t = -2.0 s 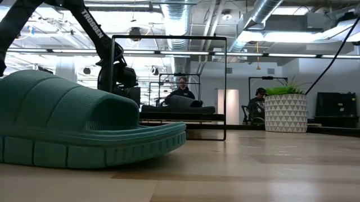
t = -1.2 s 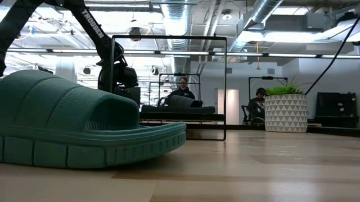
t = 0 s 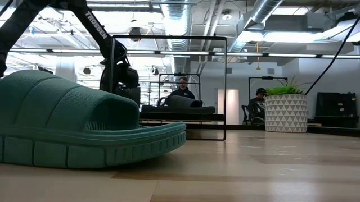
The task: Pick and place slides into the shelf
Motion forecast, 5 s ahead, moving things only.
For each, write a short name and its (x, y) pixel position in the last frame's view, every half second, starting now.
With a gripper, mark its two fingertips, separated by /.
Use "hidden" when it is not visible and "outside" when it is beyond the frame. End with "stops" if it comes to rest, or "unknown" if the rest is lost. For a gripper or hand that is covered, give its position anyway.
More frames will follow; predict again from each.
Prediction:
green slide sandal: hidden hidden hidden hidden (103, 93) (118, 73) (137, 57) (157, 43) (163, 49) (169, 56) (174, 63)
robot's left gripper: (101, 121)/(101, 121) (88, 115)/(88, 115) (93, 105)/(93, 105) (86, 100)/(86, 100) (92, 78)/(92, 78) (95, 63)/(95, 63) (108, 42)/(108, 42) (123, 44)/(123, 44) (128, 52)/(128, 52) (125, 58)/(125, 58) (124, 63)/(124, 63)

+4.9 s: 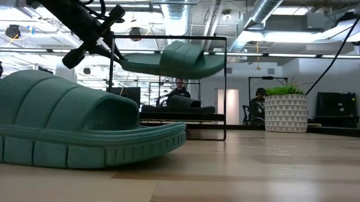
green slide sandal: (173, 62) (179, 69) (185, 78) (180, 84) (175, 89) (173, 94) (173, 96) (174, 97) stops
robot's left gripper: (124, 62)/(124, 62) (125, 69)/(125, 69) (127, 74)/(127, 74) (119, 84)/(119, 84) (111, 92)/(111, 92) (106, 98)/(106, 98) (104, 100)/(108, 97) (101, 103)/(109, 96) (93, 107)/(108, 96) (86, 111)/(104, 100) (66, 106)/(83, 99)

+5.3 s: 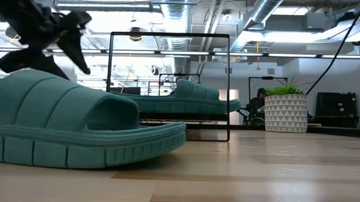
robot's left gripper: (72, 84)/(87, 75) (91, 7)/outside outside outside outside outside outside (45, 18)/outside (67, 59)/(81, 31) (76, 78)/(90, 59) (67, 85)/(83, 67)

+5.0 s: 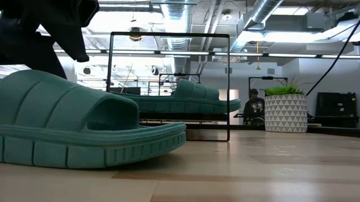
green slide sandal: (76, 122) (84, 125) (87, 127) (87, 127) (59, 56) (90, 1) (124, 1) (128, 16) (133, 47) (133, 75) (132, 75)
robot's left gripper: (67, 85)/(83, 67) (64, 96)/(82, 73) (81, 116)/(97, 100) (90, 107)/(90, 106) (69, 30)/(69, 30) outside outside (143, 5)/(143, 5) (145, 39)/(145, 39) (145, 64)/(145, 64) (146, 65)/(146, 65)

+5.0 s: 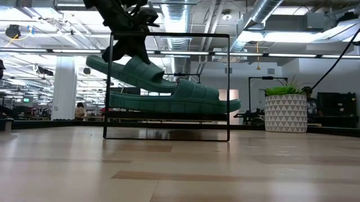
green slide sandal: (175, 100) (175, 100) (175, 100) (177, 100) (177, 100) (180, 99) (183, 99) stops
green slide sandal: (132, 75) (139, 81) (157, 85) (165, 87) (170, 94) (173, 96) (176, 98) stops
black metal shelf: (168, 87) (168, 87) (168, 86) (168, 86) (168, 86) (171, 85) (175, 85) stops
robot's left gripper: (146, 65)/(146, 65) (156, 71)/(156, 71) (174, 77)/(174, 77) (182, 76)/(182, 76) (187, 85)/(187, 85) (190, 91)/(190, 91) (181, 99)/(190, 92) (176, 94)/(190, 80) (175, 56)/(184, 41) outside outside
robot's right gripper: outside outside outside outside outside outside outside outside outside outside (248, 0)/(249, 1)

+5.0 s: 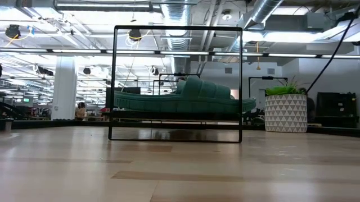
robot's right gripper: (248, 0)/(249, 1) (231, 34)/(231, 34) (226, 57)/(226, 57) (219, 81)/(219, 81) (211, 86)/(211, 86) (210, 96)/(210, 96) (207, 96)/(207, 96) (209, 98)/(209, 98) (211, 99)/(211, 99) (216, 77)/(216, 77) (209, 65)/(209, 65)

